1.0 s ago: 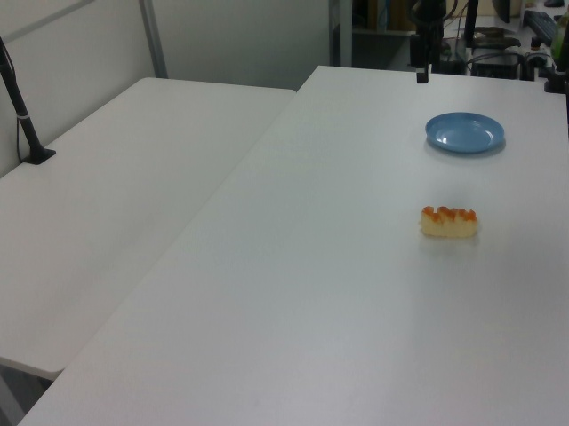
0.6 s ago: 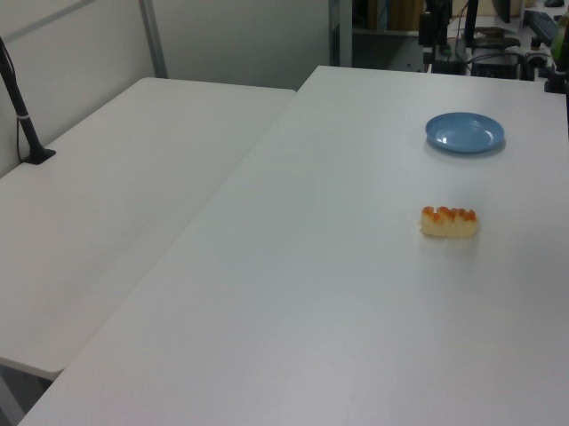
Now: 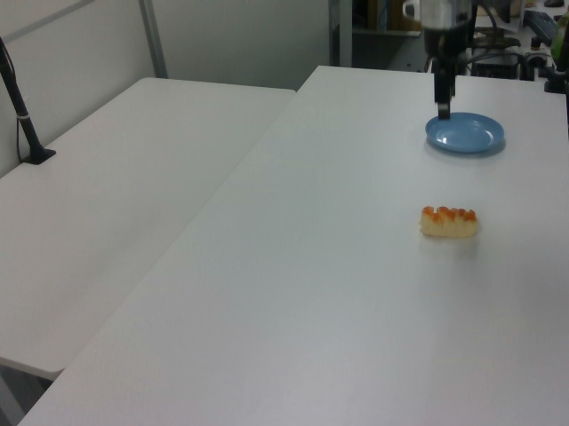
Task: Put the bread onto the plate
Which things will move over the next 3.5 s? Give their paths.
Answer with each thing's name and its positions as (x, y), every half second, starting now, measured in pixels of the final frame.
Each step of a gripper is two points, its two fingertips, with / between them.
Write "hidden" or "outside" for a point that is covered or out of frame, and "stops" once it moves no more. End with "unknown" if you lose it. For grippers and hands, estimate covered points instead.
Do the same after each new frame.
yellow bread with orange topping: (449, 222) (449, 222) (449, 222) (458, 211) (474, 123) (473, 119) (468, 126) (465, 127)
gripper: (449, 94)/(443, 115) (452, 167)/(455, 192) (444, 205)/(447, 230) (453, 203)/(455, 214) (471, 111)/(473, 119) (472, 111)/(471, 118) (468, 115)/(465, 125) (464, 91)/(449, 109)

